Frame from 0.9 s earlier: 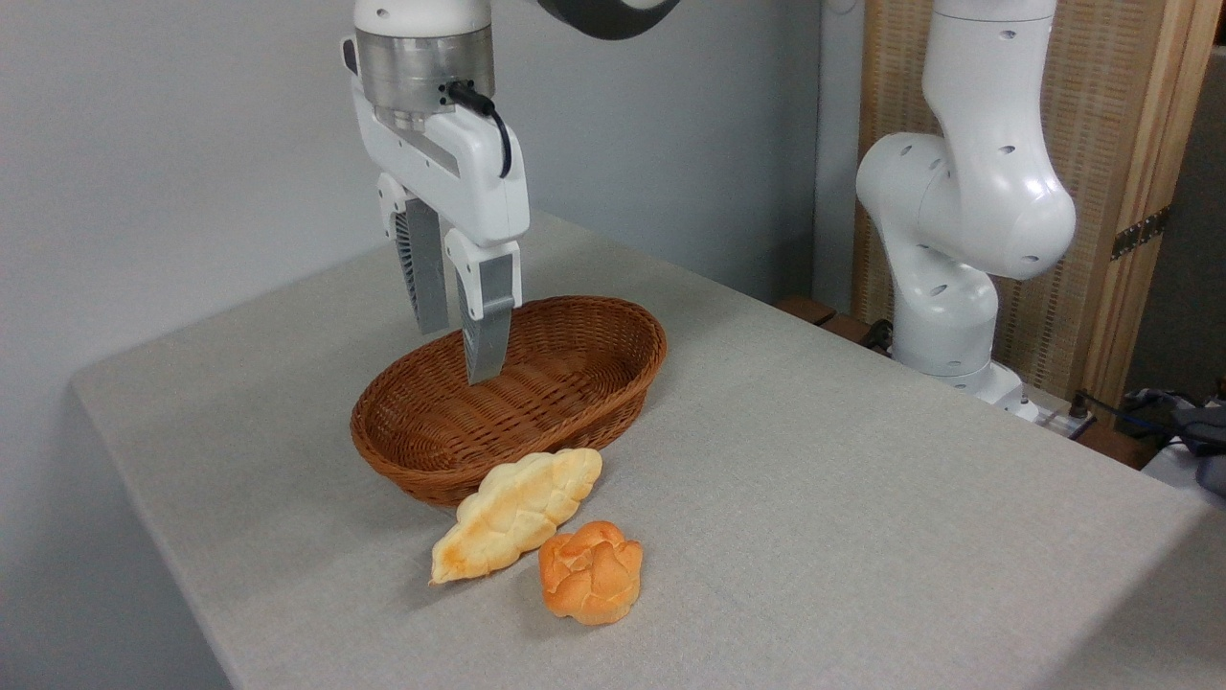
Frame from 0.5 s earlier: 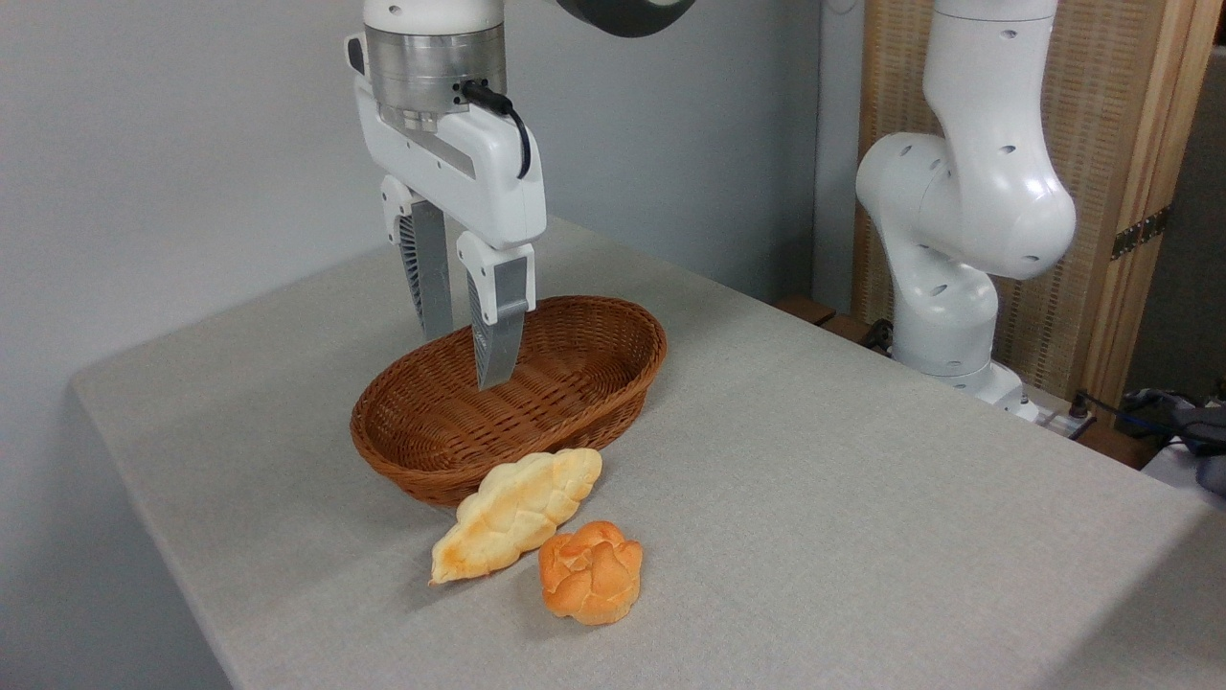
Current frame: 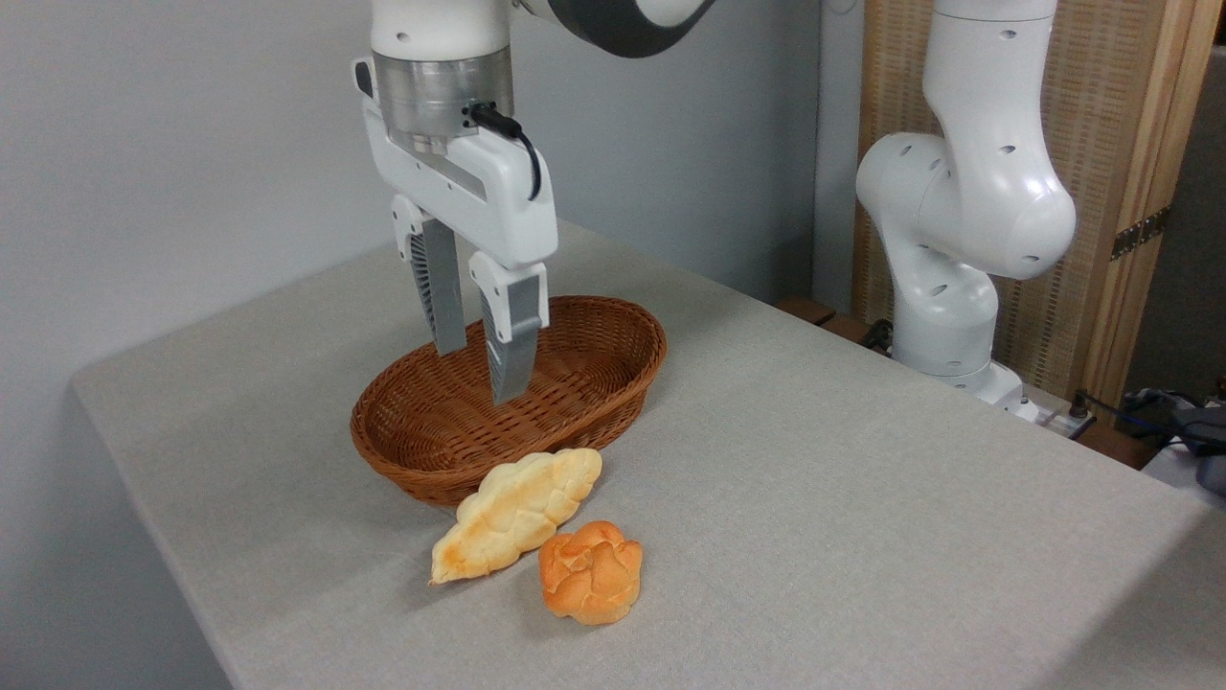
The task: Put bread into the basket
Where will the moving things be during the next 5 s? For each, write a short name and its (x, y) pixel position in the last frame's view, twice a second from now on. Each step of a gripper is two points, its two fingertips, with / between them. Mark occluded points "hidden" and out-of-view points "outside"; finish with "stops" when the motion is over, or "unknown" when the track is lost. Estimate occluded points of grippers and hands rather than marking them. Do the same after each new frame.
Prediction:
long braided bread: (517, 512) (517, 512) (517, 512) (517, 512) (518, 513) (519, 514) (523, 517) (521, 511) (512, 468) (495, 392) (485, 338)
robot gripper: (452, 351)/(510, 401) (448, 408)/(505, 457) (443, 464)/(501, 514) (439, 521)/(496, 571) (443, 529)/(490, 570) (448, 537)/(485, 569) (450, 539)/(487, 571) (453, 535)/(470, 549) (440, 480)/(457, 495) (423, 396)/(441, 411) (416, 340)/(433, 355)

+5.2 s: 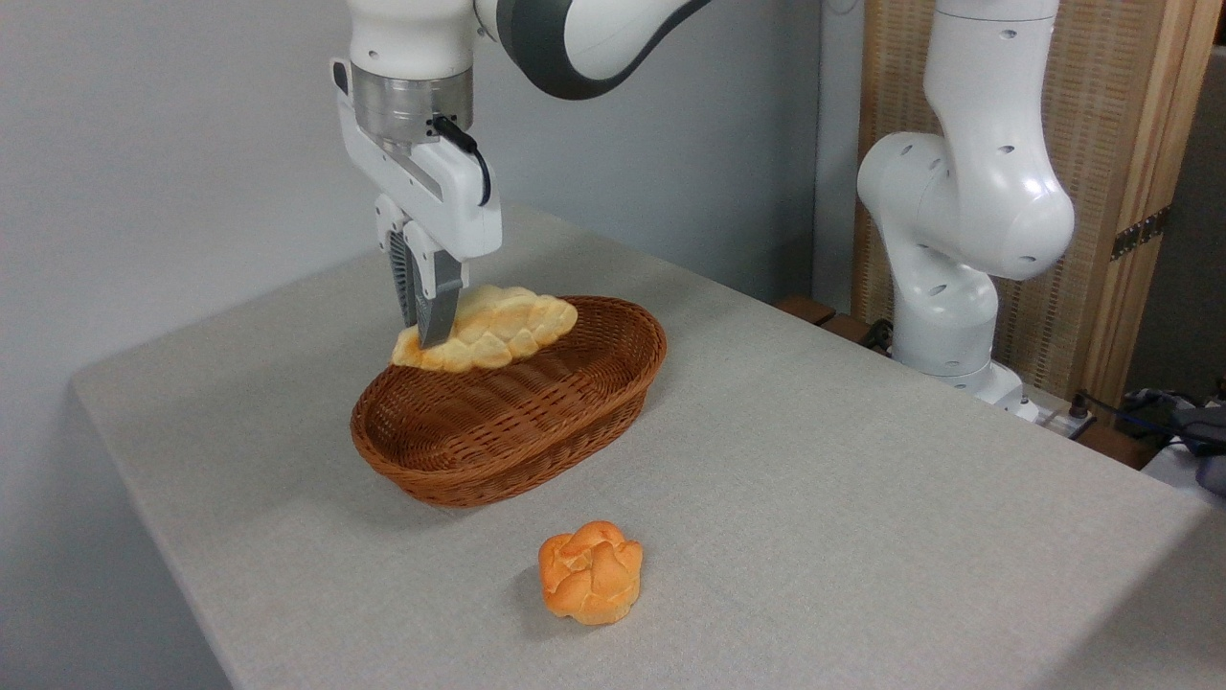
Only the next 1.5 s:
long braided bread: (485, 328) (478, 359) (471, 389) (466, 414)
robot gripper: (416, 330)/(433, 345) (416, 343)/(452, 370) (417, 356)/(471, 396) (418, 366)/(487, 416)

